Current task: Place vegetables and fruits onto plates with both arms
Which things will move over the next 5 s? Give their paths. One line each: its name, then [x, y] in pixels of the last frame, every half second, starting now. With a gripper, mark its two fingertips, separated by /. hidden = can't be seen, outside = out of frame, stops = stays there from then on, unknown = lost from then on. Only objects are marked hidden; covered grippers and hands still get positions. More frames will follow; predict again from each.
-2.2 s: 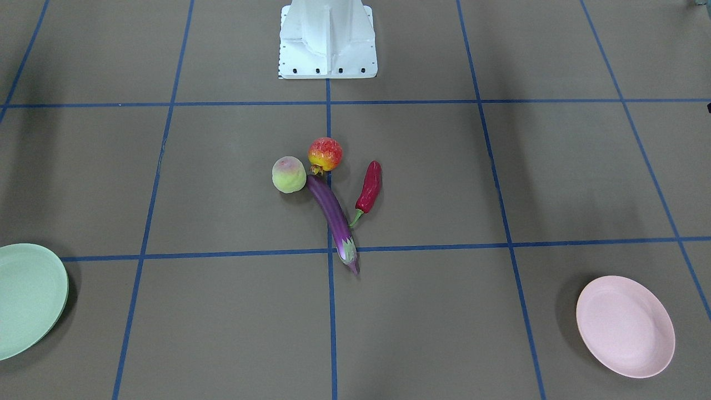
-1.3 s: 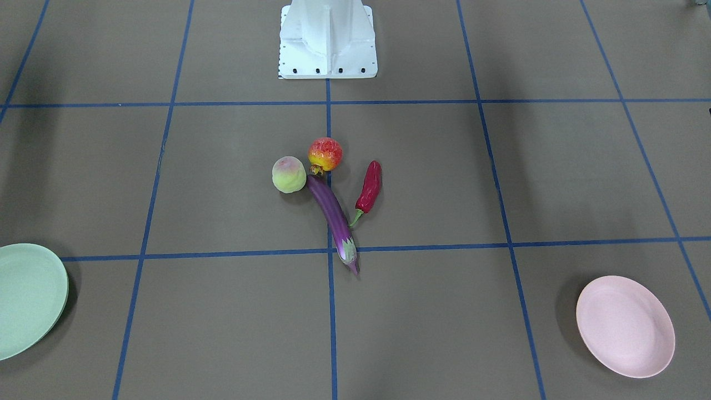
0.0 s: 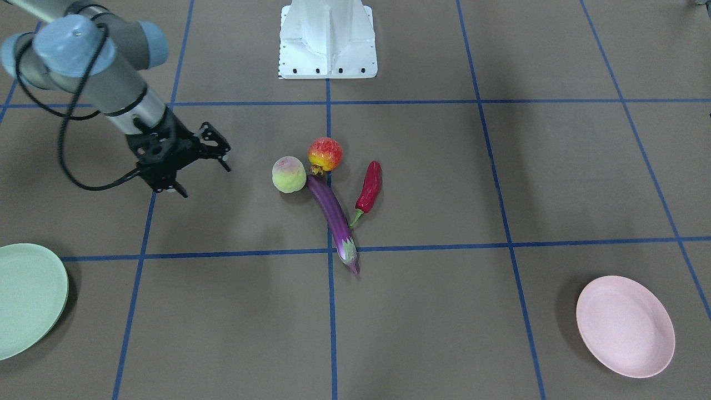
pale green peach: [289, 174] [289, 174] [290, 175] [294, 175] [280, 180] [257, 187] [200, 206] [74, 224] [22, 239] [15, 253] [7, 267]
robot's right gripper: [224, 171]/[185, 194] [288, 166]/[250, 182] [304, 167]/[267, 181] [313, 172]/[277, 185] [312, 171]/[281, 182] [303, 167]/[272, 179] [222, 201]/[186, 212] [82, 216]/[43, 234] [25, 241]/outside [20, 245]/outside [94, 248]/[45, 268]

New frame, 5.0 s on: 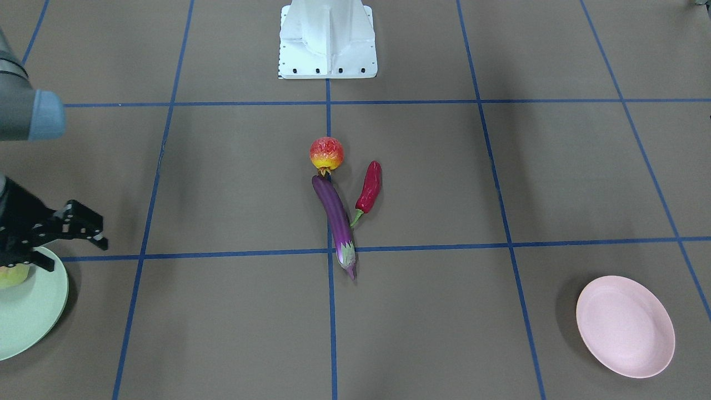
red pomegranate: [327, 154] [327, 154] [327, 154] [326, 154] [325, 154] [324, 154] [324, 153] [272, 175] [191, 210] [77, 263] [34, 287]
robot's right gripper: [103, 246]/[54, 265] [232, 198]/[185, 210] [311, 163]/[267, 168] [346, 163]/[306, 164] [348, 161]/[310, 161] [343, 158]/[306, 158] [341, 157]/[310, 157] [315, 161]/[280, 164] [212, 208]/[171, 218] [88, 259]/[46, 280] [46, 280]/[6, 304]

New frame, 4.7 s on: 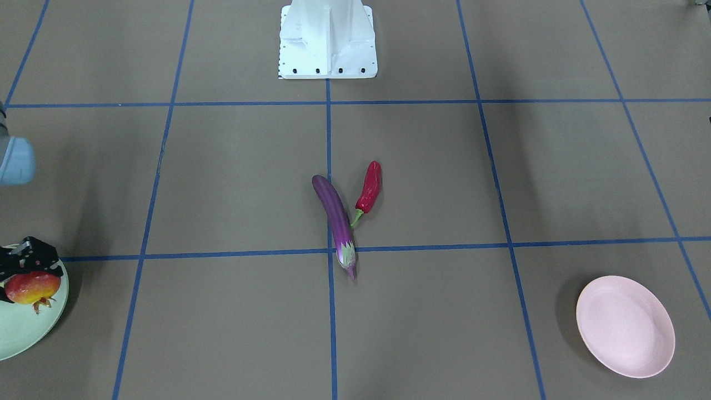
red pomegranate: [32, 284] [35, 289] [37, 294] stops
robot's left gripper: outside/[710, 124] outside/[710, 124] outside outside outside [710, 197]/[661, 178] [534, 197]/[497, 172] [414, 190]/[378, 172] [377, 203]/[343, 191] [382, 210]/[351, 201] [384, 211]/[356, 204]
robot's right gripper: [61, 271]/[21, 294] [41, 284]/outside outside outside outside outside stops

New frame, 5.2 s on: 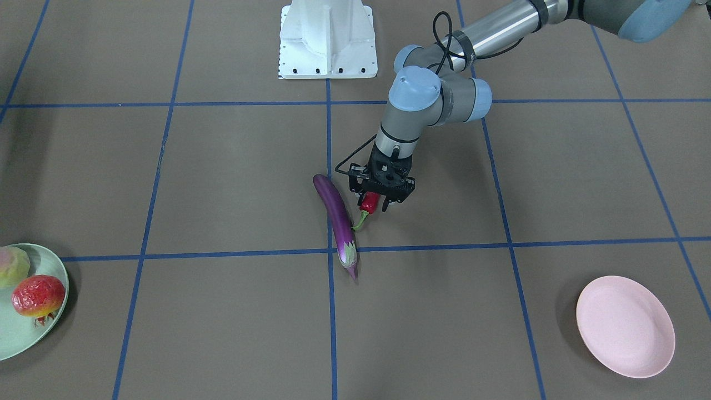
red chili pepper: [372, 193] [380, 199] [389, 205] [522, 267] [589, 296] [618, 306] [647, 316] stops
robot's left gripper: [376, 210]/[360, 206] [374, 210]/[361, 206] [410, 238]/[397, 233] [522, 294]/[508, 288] [633, 324]/[616, 317] [660, 342]/[612, 323] [545, 319]/[498, 304] [403, 262]/[361, 256] [354, 230]/[314, 232] [353, 232]/[322, 234] [352, 235]/[335, 236]

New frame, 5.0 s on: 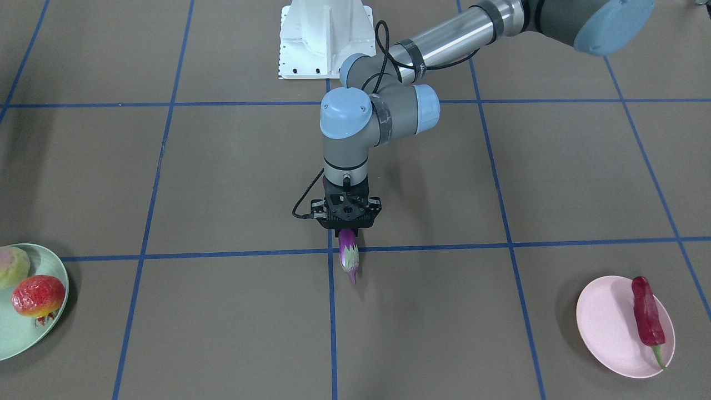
purple eggplant: [345, 224] [457, 275] [569, 325] [645, 358] [642, 355] [639, 352] stops
robot's left gripper: [354, 236]/[337, 237] [446, 297]/[426, 293] [584, 363]/[561, 356] [679, 368]/[655, 362] [681, 362]/[640, 351] [669, 362]/[615, 346] [699, 342]/[638, 321] outside/[710, 271] outside outside outside

